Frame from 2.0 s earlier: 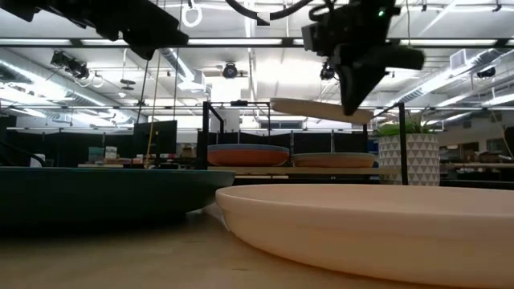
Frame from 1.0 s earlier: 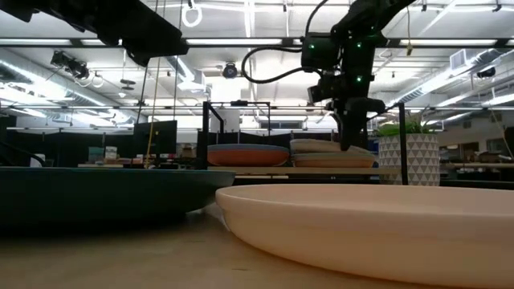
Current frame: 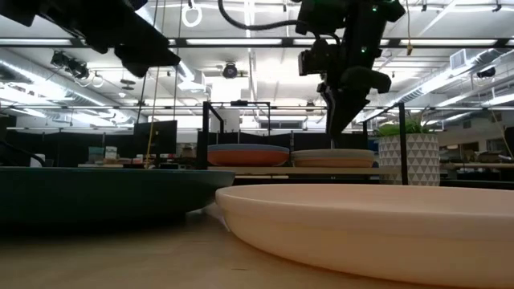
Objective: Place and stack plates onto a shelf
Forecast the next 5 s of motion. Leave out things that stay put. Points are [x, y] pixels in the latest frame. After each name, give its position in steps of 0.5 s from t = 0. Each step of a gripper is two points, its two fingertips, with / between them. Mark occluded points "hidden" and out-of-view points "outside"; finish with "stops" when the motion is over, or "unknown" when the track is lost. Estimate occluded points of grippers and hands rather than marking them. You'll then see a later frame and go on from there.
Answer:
dark green plate: [80, 196] [80, 196] [80, 196] [80, 196] [82, 189] [101, 160] [173, 142] [245, 124] [270, 120] [250, 132] [248, 148]
robot's left gripper: [176, 60]/[165, 45] [103, 79]/[62, 51] outside outside outside outside [164, 105]/[164, 105] [239, 108]/[239, 108] [253, 117]/[253, 117] [243, 127]/[243, 127] [246, 125]/[243, 128]
robot's right gripper: [331, 139]/[329, 138] [319, 148]/[318, 147] [294, 140]/[294, 138] [276, 128]/[277, 127] [274, 127]/[275, 126] [284, 130]/[285, 128] [321, 89]/[322, 88] [334, 92]/[336, 91] [344, 98]/[346, 96] stops

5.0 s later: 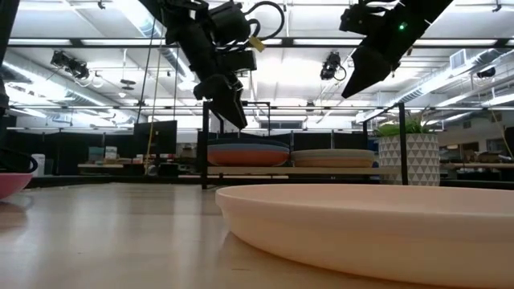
pink plate: [4, 185] [4, 185] [4, 185] [4, 185] [4, 185] [4, 185] [15, 172] [32, 149] [49, 126] [158, 115] [240, 107]
robot's left gripper: [246, 125]/[243, 128] [253, 131]/[252, 133] [264, 137]/[263, 141] [226, 119]/[218, 114] [73, 103]/[44, 84] outside outside outside outside [82, 99]/[81, 99] [176, 103]/[176, 103]
robot's right gripper: [344, 97]/[345, 96] [342, 98]/[343, 97] [341, 97]/[342, 96] [343, 98]/[344, 96] [338, 94]/[339, 93] [314, 81]/[315, 80] [297, 79]/[298, 78] [290, 88]/[292, 87] [293, 95]/[294, 94] [321, 100]/[316, 99] [349, 91]/[346, 90]

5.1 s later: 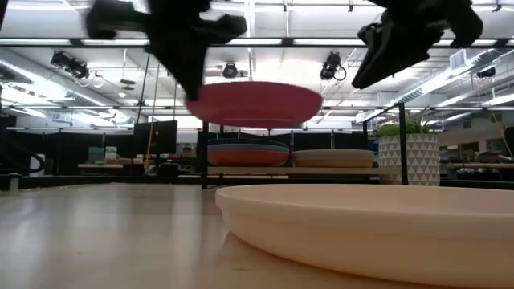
pink plate: [254, 105] [263, 119] [255, 128] [248, 142] stops
peach plate: [398, 231] [398, 231] [398, 231] [398, 231] [398, 231] [398, 231] [398, 231] [399, 231] [415, 225] [418, 204] [379, 169]
robot's left gripper: [196, 101]/[196, 101] [230, 115]/[230, 115] [235, 122]/[235, 122] [236, 121]/[232, 121] [235, 112]/[221, 106] [191, 176]/[172, 177] [187, 184]/[168, 188] [174, 172]/[156, 176] [144, 171]/[123, 174] [162, 137]/[143, 138] [189, 116]/[174, 115]
robot's right gripper: [356, 88]/[353, 88] [371, 81]/[369, 81] [371, 81]/[370, 82] [371, 81]/[369, 81] [373, 107]/[370, 108] [385, 175]/[378, 177] [385, 181]/[377, 181] [394, 194]/[388, 194] [411, 202]/[411, 201] [387, 174]/[387, 174] [336, 117]/[336, 117]

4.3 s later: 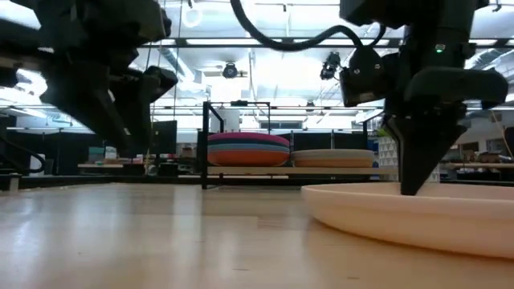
peach plate: [434, 218] [394, 183] [355, 148] [332, 131] [332, 142] [332, 152] stops
robot's left gripper: [147, 147]/[127, 149] [180, 126]/[164, 127] [193, 111]/[179, 108] [201, 106]/[190, 103] [199, 108]/[190, 101] [198, 108]/[191, 101] [190, 88]/[178, 82] [185, 65]/[175, 61] [159, 81]/[150, 77] [143, 87]/[136, 84] [137, 79]/[129, 75]
robot's right gripper: [408, 198]/[408, 198] [352, 137]/[352, 137] [330, 108]/[330, 108] [319, 112]/[319, 112] [317, 127]/[317, 127] [323, 133]/[323, 133] [324, 119]/[325, 120] [316, 70]/[318, 71] [328, 57]/[329, 60] [334, 72]/[335, 76] [344, 84]/[345, 88]

